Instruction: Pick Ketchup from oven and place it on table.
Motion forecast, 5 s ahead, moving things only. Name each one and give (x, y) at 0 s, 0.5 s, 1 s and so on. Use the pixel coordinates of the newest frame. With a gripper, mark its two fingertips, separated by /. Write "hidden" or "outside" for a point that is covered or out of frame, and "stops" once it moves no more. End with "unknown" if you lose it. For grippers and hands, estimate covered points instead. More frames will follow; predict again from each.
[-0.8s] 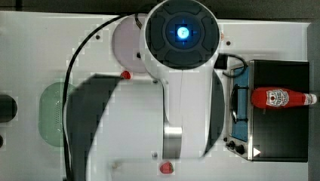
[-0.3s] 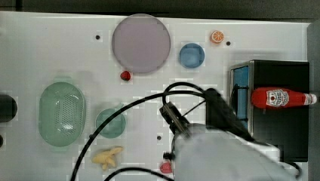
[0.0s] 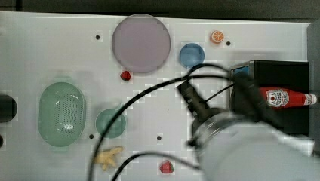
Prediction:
red ketchup bottle: (282, 98) (282, 98) (282, 98) (282, 98) hidden hidden hidden (262, 67) (189, 58) (174, 70) (167, 83)
gripper: (211, 132)/(187, 96) (261, 120)/(252, 88) (285, 121)/(282, 91) (283, 113)/(283, 87) (274, 115)/(275, 90) (274, 108)/(275, 90) (282, 108)/(280, 89) (264, 83)/(257, 57) (157, 76)/(139, 56) (141, 93)/(127, 80) (170, 106)/(160, 94)

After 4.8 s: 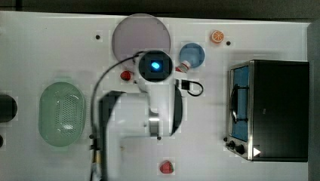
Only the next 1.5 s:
red ketchup bottle: (165, 78) (170, 91) (173, 99) hidden
gripper: (161, 102)/(148, 88) (172, 116)/(163, 105) (171, 114)/(159, 99) (172, 106)/(158, 89)

